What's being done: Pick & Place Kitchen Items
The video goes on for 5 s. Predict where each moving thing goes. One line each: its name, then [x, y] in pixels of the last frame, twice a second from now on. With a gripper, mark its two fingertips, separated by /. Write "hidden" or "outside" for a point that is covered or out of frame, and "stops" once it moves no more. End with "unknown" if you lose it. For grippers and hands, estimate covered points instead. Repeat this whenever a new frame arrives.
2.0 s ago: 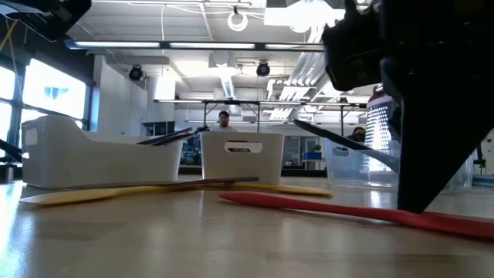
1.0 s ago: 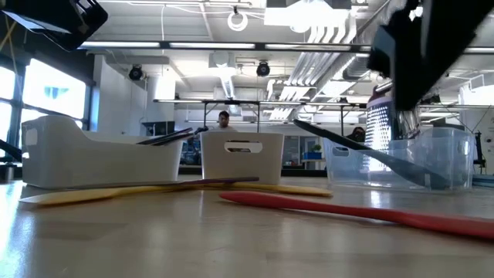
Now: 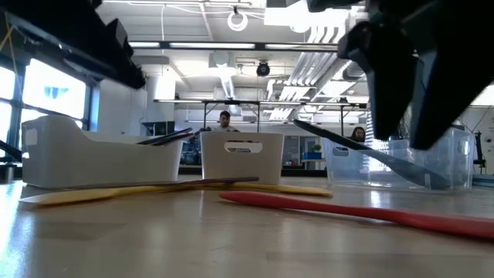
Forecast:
red silicone spatula: [370, 213] [370, 213] [370, 213] [371, 211] [371, 201] [373, 192] [393, 162] [388, 165] [384, 166] stops
robot's left gripper: [142, 76]/[127, 59] [153, 110]/[140, 95] [150, 104]/[133, 85] [136, 105]/[113, 82] [136, 103]/[112, 79] [139, 98]/[115, 72] [171, 69]/[157, 41] [195, 50]/[187, 23] [215, 79]/[211, 56] [232, 88]/[226, 59] [256, 77]/[247, 70]
robot's right gripper: [419, 149]/[384, 141] [475, 176]/[416, 168] [448, 247]/[405, 215] outside outside outside [478, 192]/[478, 192] [473, 167]/[472, 167] [463, 165]/[463, 165] [458, 163]/[457, 163] [458, 162]/[457, 162]

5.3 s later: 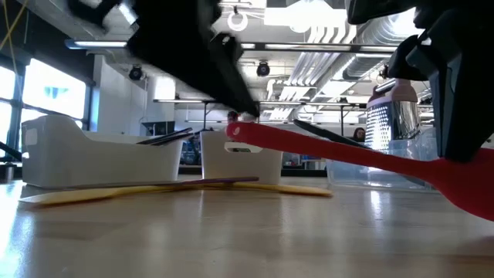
red silicone spatula: [381, 162] [381, 161] [381, 161] [380, 163] [377, 173] [378, 173] [386, 151] hidden hidden [224, 104] [221, 119]
robot's left gripper: [260, 107]/[246, 102] [276, 142]/[264, 147] [289, 141]/[278, 147] [300, 148]/[291, 153] [299, 181]/[297, 182] [294, 184]/[292, 185] [356, 101]/[358, 99] outside [219, 20]/[219, 20] [198, 72]/[196, 72] [194, 82]/[192, 82]
robot's right gripper: [460, 162]/[459, 162] [454, 160]/[453, 160] [452, 160]/[451, 160] [452, 160]/[451, 160] [440, 161]/[440, 161] [436, 143]/[410, 143] outside outside outside outside outside

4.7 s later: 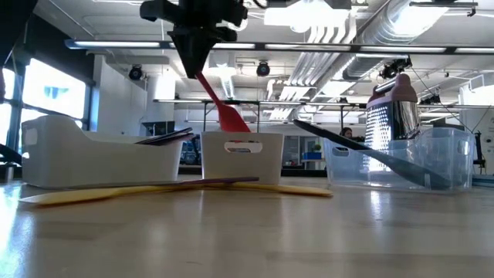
red silicone spatula: [222, 107] [221, 127] [214, 137] [222, 144] [222, 144] [222, 144] [222, 145] [222, 146] [222, 146] hidden hidden
robot's left gripper: [195, 76]/[194, 76] [195, 93]/[193, 93] [204, 116]/[199, 115] [213, 117]/[209, 117] [217, 104]/[208, 109] [215, 59]/[206, 49] [218, 85]/[212, 74] [219, 133]/[217, 128] [214, 152]/[219, 149] [216, 158]/[228, 154] [208, 170]/[219, 171]

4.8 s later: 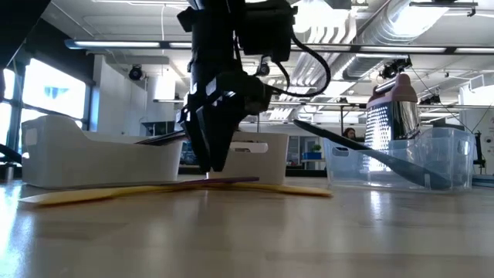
robot's left gripper: [209, 167]/[221, 167] [204, 173]/[215, 174] [202, 171]/[213, 173] [197, 169]/[206, 173] [207, 170]/[218, 172] [207, 171]/[217, 172] [208, 171]/[218, 172] [207, 179]/[216, 183] [205, 189]/[214, 196] [200, 190]/[210, 198] [197, 196]/[199, 198]

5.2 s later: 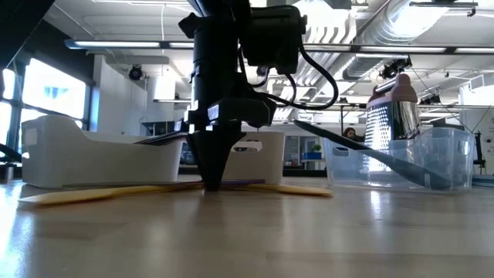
purple metal knife: [167, 185] [153, 161] [157, 88] hidden [123, 2] [134, 58] [131, 92] [126, 108] [136, 131] [143, 143] [143, 143]
white caddy with raised end: [97, 157] [97, 157] [97, 157] [97, 157] [97, 157] [97, 157] [97, 157] [91, 157] [87, 157] stops
robot's left gripper: [196, 197]/[198, 198] [200, 169]/[201, 169] [217, 112]/[218, 111] outside outside [171, 34]/[172, 32] [153, 77]/[153, 76] [138, 105]/[138, 104] [133, 113]/[134, 107] [163, 68]/[166, 40] outside

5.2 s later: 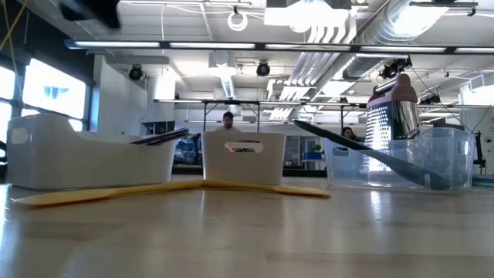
yellow silicone spatula: [107, 192] [107, 192] [107, 192] [107, 191] [105, 189] [102, 171] [124, 117] [139, 80] hidden hidden hidden
robot's left gripper: [124, 17]/outside [53, 135]/[77, 132] [78, 149]/[100, 151] [70, 192]/[87, 204] [45, 224]/[55, 242] [44, 228]/[45, 230] [74, 175]/[74, 175] [163, 46]/[163, 45] outside outside outside

